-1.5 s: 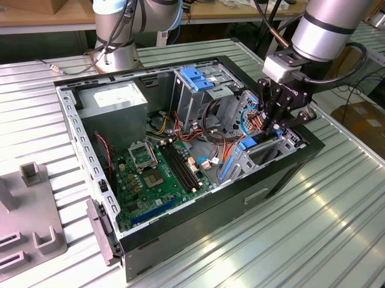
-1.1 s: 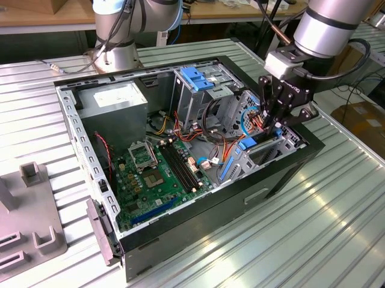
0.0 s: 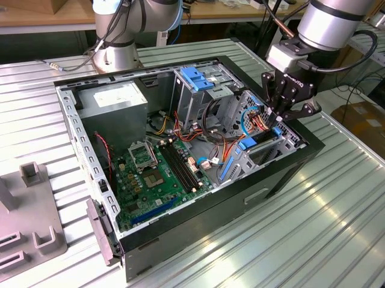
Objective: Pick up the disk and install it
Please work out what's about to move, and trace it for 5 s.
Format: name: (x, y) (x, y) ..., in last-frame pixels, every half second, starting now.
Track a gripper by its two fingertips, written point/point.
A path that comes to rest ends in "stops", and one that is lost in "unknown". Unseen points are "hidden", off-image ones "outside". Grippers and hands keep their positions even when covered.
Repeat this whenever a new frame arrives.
gripper: (272, 123)/(273, 124) (272, 123)/(272, 124) (272, 123)/(273, 123) (272, 123)/(273, 123) (273, 122)/(273, 122) (275, 119)/(275, 119) (274, 118)/(275, 118) (272, 119)/(272, 119) (274, 116)/(274, 116) (274, 114)/(274, 114) (269, 109)/(270, 109)

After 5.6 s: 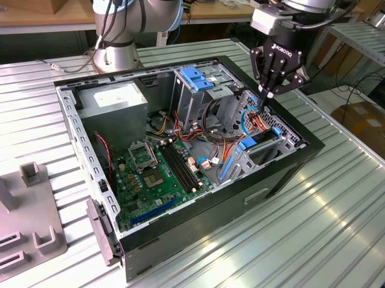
gripper: (264, 104)/(265, 104) (262, 103)/(263, 103) (263, 105)/(264, 105) (263, 107)/(264, 108) (263, 109)/(266, 111) (262, 110)/(265, 111) (260, 108)/(266, 111) (262, 109)/(264, 111) (263, 110)/(265, 112) (265, 115)/(267, 117) (270, 123)/(272, 124)

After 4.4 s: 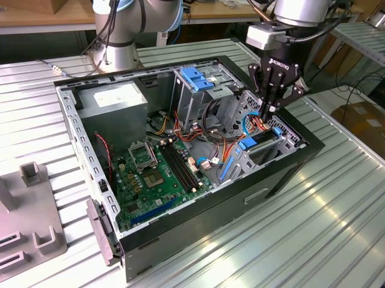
gripper: (264, 114)/(266, 115) (269, 122)/(272, 123) (268, 123)/(270, 125) (264, 122)/(267, 123) (262, 121)/(264, 123) (261, 122)/(263, 124) (262, 123)/(264, 125) (261, 124)/(263, 126) (262, 127)/(264, 128) stops

